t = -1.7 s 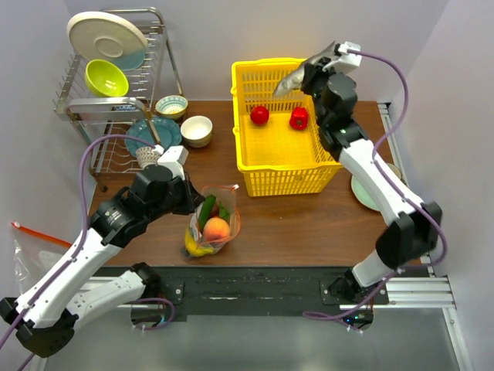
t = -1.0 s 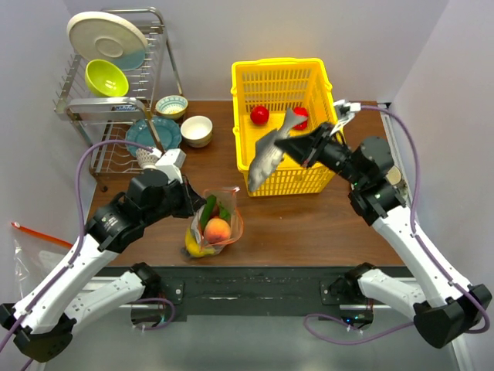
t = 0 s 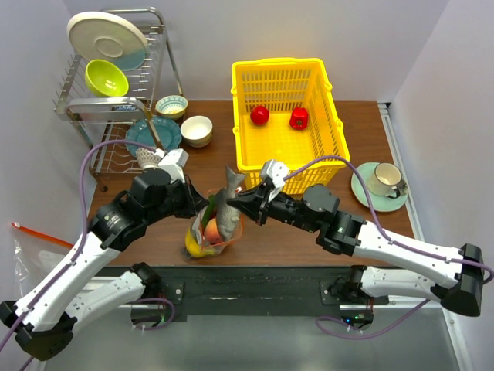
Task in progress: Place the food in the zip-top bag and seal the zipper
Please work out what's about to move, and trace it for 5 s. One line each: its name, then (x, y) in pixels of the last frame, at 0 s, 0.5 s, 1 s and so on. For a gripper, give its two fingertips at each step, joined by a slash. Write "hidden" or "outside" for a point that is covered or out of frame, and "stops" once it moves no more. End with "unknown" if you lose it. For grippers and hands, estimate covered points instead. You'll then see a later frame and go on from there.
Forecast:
gray toy fish: (228, 209) (231, 214) (233, 220) (235, 225) (235, 226) (240, 221) (235, 220) stops
clear zip-top bag with orange zipper: (215, 223) (216, 223) (217, 223) (218, 224) (218, 224) (231, 223) (230, 228) (224, 229) stops
yellow banana: (195, 246) (196, 245) (196, 245) (197, 244) (197, 245) (223, 249) (221, 255) (203, 253) stops
orange peach: (215, 231) (217, 230) (218, 229) (219, 229) (219, 230) (243, 232) (242, 237) (226, 237) (225, 233) stops
green cucumber: (208, 211) (210, 211) (211, 211) (211, 211) (211, 211) (226, 223) hidden hidden (219, 215) stops
robot's left gripper: (208, 202)/(208, 202) (210, 199)/(210, 199) (210, 199)/(210, 199) (209, 199)/(209, 199) (208, 199)/(208, 199) (211, 202)/(211, 202) (218, 208)/(218, 208) (217, 203)/(217, 203) (210, 203)/(210, 203) stops
robot's right gripper: (229, 198)/(229, 197) (221, 197)/(222, 195) (224, 214)/(233, 192) (243, 213)/(250, 205) (245, 224)/(249, 221) (246, 206)/(246, 206) (246, 219)/(246, 219) (241, 215)/(244, 213) (252, 186)/(261, 180) (266, 139)/(285, 136) (260, 120)/(286, 121)

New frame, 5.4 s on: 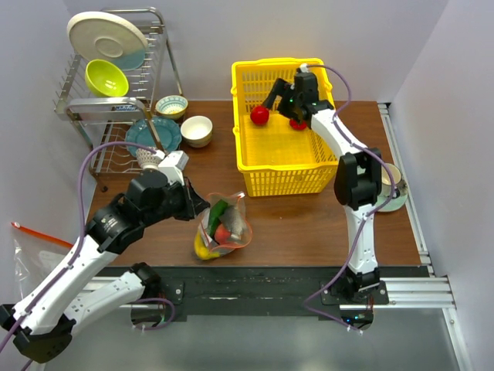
round red fruit: (259, 115) (259, 116) (255, 118) (244, 125) (239, 128) (237, 128) (237, 128) (238, 128) (241, 125) (247, 114) (254, 119)
red bell pepper: (299, 119) hidden hidden hidden hidden (278, 124) hidden hidden (279, 122) stops
yellow plastic basket: (287, 128) (287, 128) (283, 129) (274, 133) (271, 134) stops
robot's right gripper: (263, 105)/(283, 114) (256, 106)/(273, 116) (252, 103)/(269, 113) (241, 115)/(257, 123) (232, 122)/(247, 128) (237, 103)/(260, 106) (228, 121)/(250, 121) (225, 116)/(246, 118) (234, 132)/(248, 133) (242, 119)/(256, 119) (249, 132)/(264, 128)

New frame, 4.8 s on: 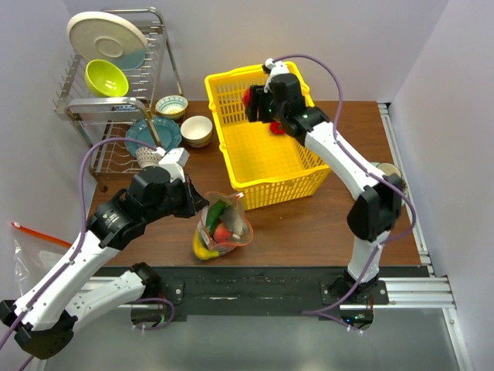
clear zip-top bag with orange zipper: (222, 226) (221, 226) (220, 226) (219, 226) (218, 226) (222, 228) (224, 230) (226, 231) (228, 231) stops
round red fruit: (253, 98) (256, 163) (246, 196) (230, 215) (217, 232) (218, 241) (220, 247) (221, 249) stops
yellow banana: (201, 249) (201, 249) (200, 249) (200, 249) (200, 250) (202, 253) (208, 260) stops
robot's right gripper: (248, 111)/(263, 109) (254, 180)/(268, 171) (239, 234)/(248, 221) (224, 234)/(244, 214) (244, 225)/(260, 214) (250, 224)/(250, 224) (247, 222)/(250, 220) (254, 195)/(261, 191) (263, 146)/(274, 142) (261, 136)/(283, 125) (269, 125)/(289, 115)

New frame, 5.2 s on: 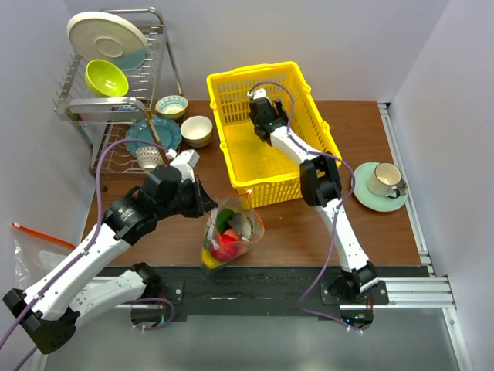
clear zip-top bag with orange zipper: (232, 231) (229, 231) (226, 232) (224, 233) (224, 234) (224, 234) (223, 234) (225, 235) (245, 235) (248, 239) (250, 237)
round red fruit: (225, 248) (223, 248) (221, 249) (220, 250) (220, 250) (220, 250) (218, 251) (219, 253) (238, 256) (242, 253) (244, 248)
red bell pepper: hidden hidden (239, 138) (238, 179) (232, 217) (224, 227) (216, 221) (219, 223) (239, 225) (247, 227) (246, 224)
yellow banana: (210, 259) (209, 258) (207, 260) (206, 260) (206, 260) (206, 261) (205, 261) (210, 264) (243, 269) (244, 269) (247, 264)
orange peach: (231, 238) (229, 238) (226, 238) (225, 239) hidden hidden (226, 243) (230, 245) (263, 247) (261, 247) (264, 242)
green cucumber: (223, 221) (221, 221) (217, 223) (215, 225) (214, 225) (213, 226) (210, 229) hidden hidden hidden hidden
robot's left gripper: (216, 204)/(216, 204) (213, 203)/(213, 203) (205, 210)/(205, 210) (204, 213)/(204, 213) (206, 211)/(206, 211) (204, 213)/(204, 213) (203, 214)/(203, 214) (205, 215)/(205, 215) (227, 219)/(227, 219) (247, 223)/(247, 223) (239, 213)/(241, 214)
robot's right gripper: (269, 126)/(286, 119) (265, 126)/(282, 118) (239, 118)/(262, 108) (238, 197)/(254, 180) (231, 234)/(243, 219) (226, 226)/(242, 210) (238, 226)/(251, 217) (240, 231)/(240, 231) (246, 220)/(246, 220) (258, 210)/(258, 210) (250, 206)/(250, 206)

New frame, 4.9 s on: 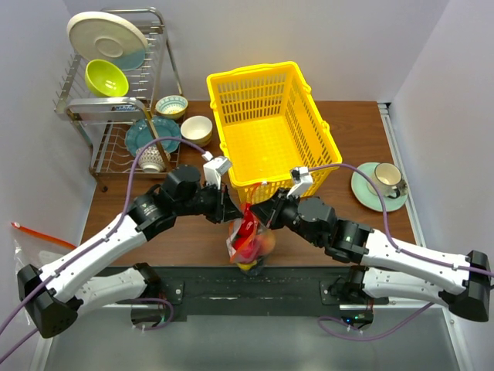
gray toy fish: hidden hidden hidden hidden (253, 216) (255, 217) (253, 228) (250, 240) (246, 246) (249, 245) (255, 239)
clear zip-top bag with orange zipper: (250, 237) (248, 238) (248, 237) (247, 237) (244, 233) (238, 233) (232, 242) (226, 253) (221, 260) (223, 255) (229, 239)
round red fruit: (245, 248) (243, 248) (242, 247) (242, 248) (240, 249) (233, 253) (225, 265) (217, 277) (210, 285) (209, 278) (210, 253)
red bell pepper: (247, 224) (243, 221) (242, 226) (244, 225) (241, 217) (238, 215) (235, 223) (232, 232) (227, 239) (228, 238) (233, 227)
yellow banana: (247, 264) (245, 264) (246, 263) (247, 263) (244, 265) (237, 266) (230, 277) (224, 289) hidden hidden hidden
orange peach: (264, 243) (262, 241) (260, 238) (258, 237) (257, 238) (254, 242) (249, 254) (245, 267) (238, 275) (237, 272) (238, 257)
robot's left gripper: (243, 215)/(243, 215) (233, 210)/(242, 215) (239, 212)/(252, 221) (243, 217)/(243, 217) (238, 219)/(238, 219) (234, 218)/(234, 218) (227, 231)/(227, 231) (223, 240)/(223, 240) (219, 246)/(219, 246) (216, 251)/(216, 251) (215, 228)/(215, 228)
robot's right gripper: (250, 207)/(251, 207) (247, 204)/(247, 204) (241, 202)/(241, 202) (237, 202)/(240, 202) (262, 193)/(270, 190) (266, 218)/(272, 210) (255, 228)/(263, 207) (252, 225)/(258, 204) (241, 223)/(246, 198) (237, 215)/(237, 215) (247, 211)/(247, 211)

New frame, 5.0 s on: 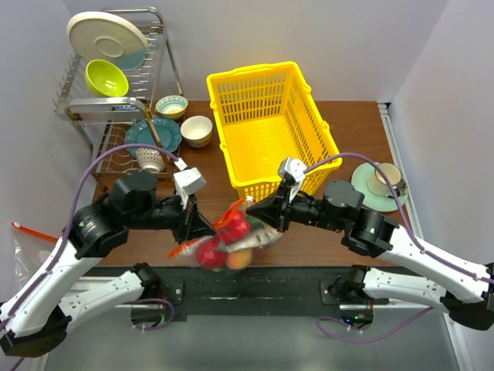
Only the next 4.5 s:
gray toy fish: (255, 239) (244, 246) (245, 249) (245, 253) (246, 256) (246, 255) (246, 254) (246, 252) (249, 253) (253, 253)
clear zip-top bag with orange zipper: (229, 240) (224, 236) (224, 237) (224, 243) (225, 247) (225, 250) (225, 252) (225, 254) (226, 253) (229, 250)
round red fruit: (211, 254) (203, 237) (203, 240) (202, 244) (203, 248) (205, 252) (208, 257) (211, 262) (209, 261) (211, 257)
red bell pepper: (233, 227) (232, 227) (231, 230) (229, 236) (230, 239) (229, 241) (229, 241) (229, 242) (231, 241) (234, 240)
orange peach: (239, 257) (222, 253) (222, 255) (222, 260) (225, 263) (228, 265) (232, 265) (236, 266) stops
green cucumber: (252, 224) (250, 234) (251, 236) (250, 240) (251, 243) hidden hidden hidden hidden (255, 236)
robot's left gripper: (216, 230)/(216, 230) (206, 213)/(214, 220) (230, 191)/(238, 205) (251, 203)/(252, 218) (255, 217)/(253, 228) (254, 222)/(254, 223) (250, 218)/(250, 219) (248, 220)/(248, 221) (248, 222)/(248, 222) (245, 217)/(245, 218)
robot's right gripper: (246, 210)/(246, 210) (253, 220)/(253, 220) (251, 224)/(251, 224) (247, 230)/(247, 230) (247, 233)/(247, 233) (248, 234)/(248, 234) (251, 225)/(251, 225) (250, 224)/(254, 216) (244, 227)/(244, 226) (251, 218)/(251, 218)

